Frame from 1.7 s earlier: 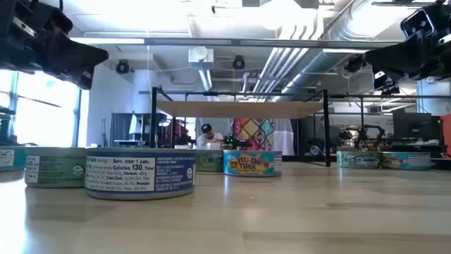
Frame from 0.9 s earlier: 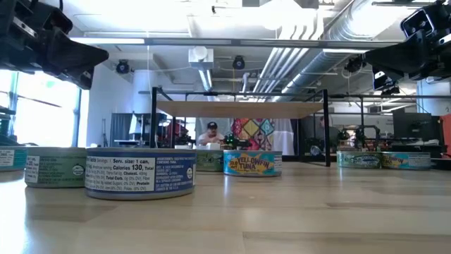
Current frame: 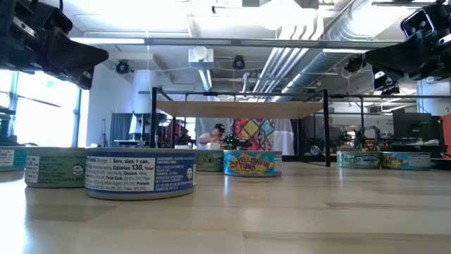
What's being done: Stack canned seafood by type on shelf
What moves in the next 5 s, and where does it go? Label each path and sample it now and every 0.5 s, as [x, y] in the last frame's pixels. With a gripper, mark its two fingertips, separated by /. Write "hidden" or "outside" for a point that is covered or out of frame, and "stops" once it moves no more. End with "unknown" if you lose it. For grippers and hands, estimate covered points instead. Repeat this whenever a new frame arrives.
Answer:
robot's left gripper: [107, 57]/[107, 57] [110, 40]/[110, 40] [110, 43]/[110, 43] [110, 44]/[110, 44] [110, 46]/[110, 46] [112, 50]/[112, 50] stops
robot's right gripper: [364, 59]/[364, 59] [364, 59]/[364, 59] [363, 59]/[363, 59] outside [314, 14]/[314, 14] [282, 89]/[274, 91] [250, 151]/[244, 144] [250, 171]/[249, 170] [258, 134]/[257, 134] [261, 141]/[261, 141] [270, 158]/[263, 151]

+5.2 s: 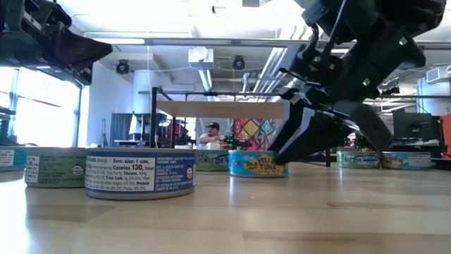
turquoise yellowfin tuna can: [259, 164] [272, 163] [266, 147] [259, 159] [256, 163] [255, 163] [255, 162] [257, 157] [250, 151] [243, 149] [258, 159]
robot's left gripper: [112, 50]/[112, 50] [112, 50]/[112, 50] [112, 50]/[112, 50] [112, 51]/[112, 51] [109, 53]/[109, 53] [116, 56]/[116, 56] [129, 47]/[128, 47] [165, 73]/[157, 80] [212, 89]/[200, 104] [229, 118]/[216, 135] [226, 126]/[213, 142]
robot's right gripper: [281, 169]/[275, 161] [283, 165]/[283, 165] [270, 130]/[270, 130] [263, 114]/[263, 114] [289, 141]/[279, 137] [276, 170]/[270, 161] [262, 161]/[262, 161] [256, 140]/[256, 140] [246, 142]/[246, 142] [233, 115]/[233, 115] [238, 109]/[238, 109]

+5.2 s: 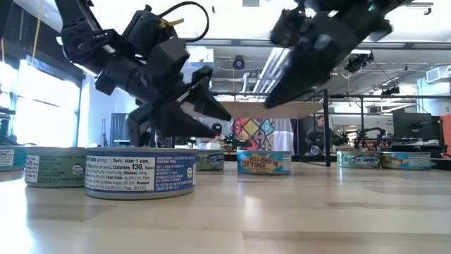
turquoise yellowfin tuna can: [264, 163] [265, 163] [267, 162] [267, 156] [267, 150] [269, 144] [278, 132] [288, 111] [286, 106] [281, 104] [276, 102]
robot's left gripper: [230, 121]/[216, 136] [267, 151]/[255, 165] [251, 152]/[243, 162] [252, 160]/[251, 160] [255, 144]/[255, 144] [264, 127]/[264, 127] [268, 122]/[268, 122] [225, 109]/[223, 110] [217, 87]/[217, 87] stops
robot's right gripper: [271, 104]/[270, 106] [311, 98]/[308, 102] [312, 90]/[309, 93] [319, 87]/[315, 91] [319, 80]/[311, 86] [306, 125]/[290, 109] [276, 147]/[267, 125] [292, 125]/[287, 116] [264, 61]/[265, 57] [272, 99]/[272, 91] [272, 74]/[275, 74]

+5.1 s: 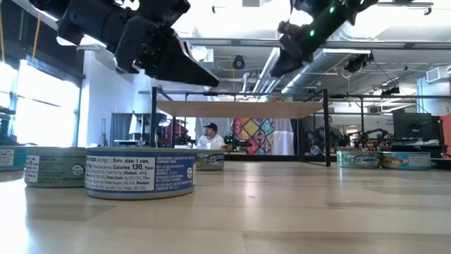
turquoise yellowfin tuna can: [275, 102] [275, 102] [275, 102] [275, 102] [275, 102] [275, 102] [275, 102] [275, 102] [275, 102] [281, 102] [287, 102]
green seafood can: [202, 160] [202, 160] [202, 160] [202, 160] [203, 160] [207, 158] [211, 136] [221, 72] [238, 60] [239, 93] [241, 102]
green seafood can: [67, 167] [67, 167] [67, 167] [67, 167] [67, 167] [64, 167] [55, 167] stops
robot's left gripper: [218, 84]/[217, 84] [222, 76]/[221, 76] [221, 77]/[221, 77] [194, 87]/[193, 87] [218, 134]/[220, 138] [212, 163]/[212, 164] [211, 121]/[211, 121] [217, 40]/[217, 40] [240, 48]/[240, 48] [241, 96]/[241, 96] [244, 91]/[244, 92]
robot's right gripper: [273, 79]/[277, 80] [285, 101]/[285, 101] [277, 85]/[278, 84] [260, 58]/[260, 58] [289, 54]/[289, 54] [277, 62]/[277, 62] [277, 64]/[277, 64] [278, 66]/[278, 66] [276, 69]/[276, 69] stops

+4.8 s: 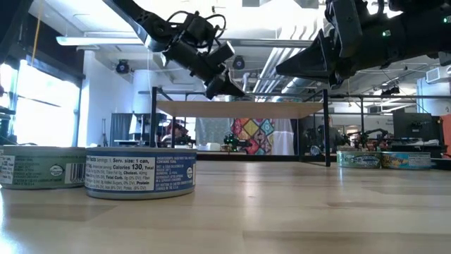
dark blue tuna can: [140, 174] [140, 174] [140, 174] [148, 171] [156, 169] [164, 167] [173, 165] [185, 164] [198, 164] [218, 163] [232, 162]
robot's left gripper: [242, 94]/[242, 95] [240, 73]/[241, 76] [216, 55]/[216, 56] [180, 24]/[180, 24] [128, 92]/[128, 92] [201, 133]/[201, 133] [166, 127]/[166, 127] [222, 110]/[222, 110] [182, 150]/[182, 150] [208, 128]/[208, 128] [188, 138]/[188, 138]
robot's right gripper: [276, 71]/[276, 71] [276, 72]/[276, 72] [278, 76]/[278, 76] [278, 76]/[278, 76] [259, 101]/[260, 102] [251, 111]/[252, 112] [255, 129]/[255, 129] [251, 125]/[252, 126] [252, 125]/[252, 126] [261, 139]/[261, 139] [266, 170]/[266, 171]

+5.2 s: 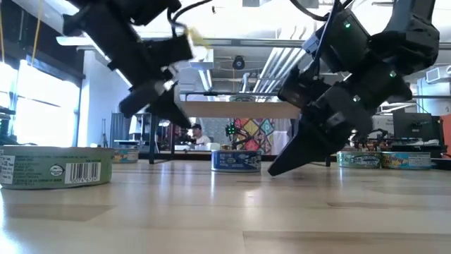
dark blue tuna can: [236, 162] [229, 161] [221, 161] [214, 160] [206, 154] [197, 148] [188, 143] [190, 156] [180, 161] [165, 161] [159, 161]
robot's left gripper: [191, 127]/[191, 127] [245, 130]/[244, 134] [206, 136]/[202, 145] [211, 156]/[208, 165] [209, 160]/[209, 160] [205, 95]/[205, 95] [199, 34]/[199, 34] [182, 88]/[182, 88] [171, 154]/[171, 154] [134, 148]/[134, 148] [146, 159]/[146, 159]
robot's right gripper: [271, 174]/[270, 174] [298, 171]/[298, 170] [289, 161]/[289, 161] [284, 156]/[284, 155] [284, 155]/[284, 155] [283, 154]/[283, 154] [282, 154]/[282, 153] [266, 134]/[266, 134] [256, 145]/[254, 144] [208, 159]/[213, 157] [191, 158]/[195, 156]

